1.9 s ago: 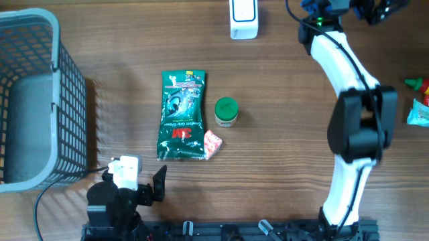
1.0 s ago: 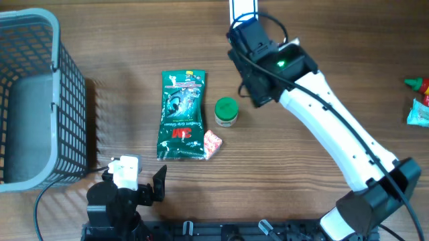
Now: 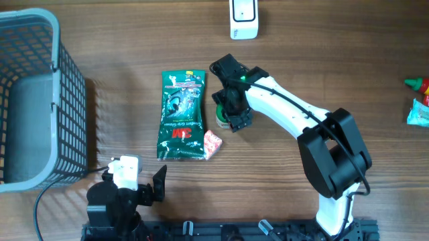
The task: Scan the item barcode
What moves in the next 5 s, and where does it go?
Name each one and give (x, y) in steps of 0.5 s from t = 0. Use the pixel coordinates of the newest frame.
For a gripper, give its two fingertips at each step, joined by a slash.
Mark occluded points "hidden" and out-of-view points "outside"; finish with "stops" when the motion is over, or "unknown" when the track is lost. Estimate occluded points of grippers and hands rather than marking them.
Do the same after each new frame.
small jar with green lid: (227, 113) (233, 119) (240, 126) (247, 132) (248, 134) (249, 136) (242, 123) (228, 104) (222, 77) (225, 45) (236, 17)
robot's right gripper: (220, 105)/(232, 126) (211, 109)/(230, 116) (234, 114)/(252, 120) (236, 127)/(254, 134) (238, 134)/(256, 141) (238, 133)/(256, 140) (232, 118)/(248, 124) (219, 98)/(235, 105) (214, 71)/(231, 74) (215, 43)/(233, 43) (229, 11)/(250, 11)

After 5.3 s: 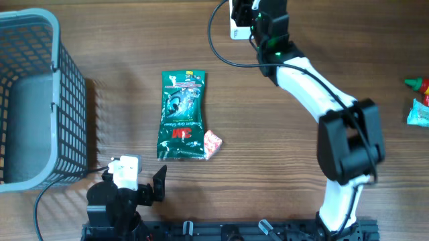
small jar with green lid: (243, 5) (243, 1) hidden hidden hidden hidden hidden hidden hidden (413, 86) (413, 86)
robot's right gripper: outside (236, 0)/outside (254, 2)/(275, 2) (339, 22)/(360, 29) (400, 66)/(419, 78) (401, 77)/(423, 93) (403, 69)/(428, 91) (412, 35)/(423, 71) (225, 72)/(254, 77) (177, 110)/(204, 103) (191, 111)/(192, 111)

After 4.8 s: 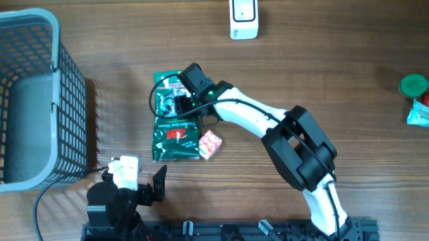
green 3M glove package: (176, 116) (207, 104) (232, 95) (234, 95) (236, 95) (237, 95) (237, 94) (241, 92) (246, 90) (249, 95) (252, 105)
small pink packet: (210, 145) (216, 147) (220, 149) stops
robot's right gripper: (177, 111)/(193, 108) (213, 112)/(213, 112) (233, 83)/(264, 86) (215, 73)/(241, 74) (230, 112)/(250, 109) (242, 94)/(247, 94) (205, 96)/(207, 96) (221, 130)/(222, 130) (229, 111)/(249, 105) (219, 71)/(249, 64) (220, 88)/(247, 80)

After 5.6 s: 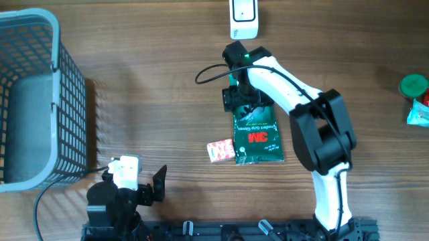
green 3M glove package: (255, 118) (257, 120) (256, 125) (256, 127) (255, 126) (255, 126) (240, 124) (226, 123) (218, 122) (230, 143) (236, 152)
robot's right gripper: (231, 109)/(261, 105) (234, 111)/(264, 111) (236, 115)/(266, 115) (228, 120)/(258, 116) (228, 113)/(258, 110) (227, 122)/(256, 119) (243, 122)/(244, 122) (216, 127)/(217, 127) (216, 120)/(216, 119) (227, 145)/(228, 145) (215, 151)/(239, 141)

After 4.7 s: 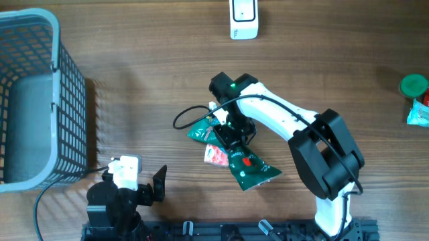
green 3M glove package: (235, 152) (237, 153) (239, 154) (240, 154) (241, 154) (241, 153) (247, 151) (227, 141) (206, 131) (189, 121) (192, 111)
small pink packet: (217, 155) hidden hidden hidden (216, 157) hidden (219, 159) (208, 161) (197, 164) (189, 165) (189, 164)
robot's right gripper: (227, 150)/(229, 149) (214, 147)/(242, 135) (220, 157)/(250, 144) (217, 169)/(247, 158) (225, 171)/(255, 160) (230, 172)/(249, 164) (245, 170)/(246, 170) (209, 141)/(209, 141) (208, 152)/(207, 152) (206, 150)/(206, 149) (204, 143)/(204, 143)

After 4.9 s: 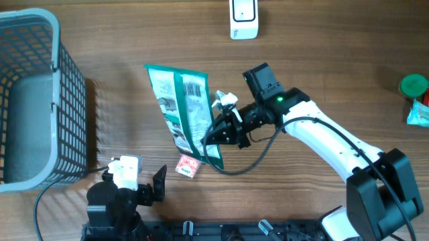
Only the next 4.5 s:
green 3M glove package: (186, 114) (220, 98) (254, 82) (263, 62) (270, 38) (279, 33) (322, 50) (364, 73) (375, 84) (375, 84)
robot's right gripper: (202, 142)/(202, 141) (219, 140)/(219, 140) (264, 109)/(265, 109) (269, 89)/(269, 89) (273, 43)/(274, 43) (282, 41)/(282, 41) (313, 73)/(314, 73) (355, 88)/(364, 93) (344, 40)/(375, 62) (226, 99)/(255, 100)

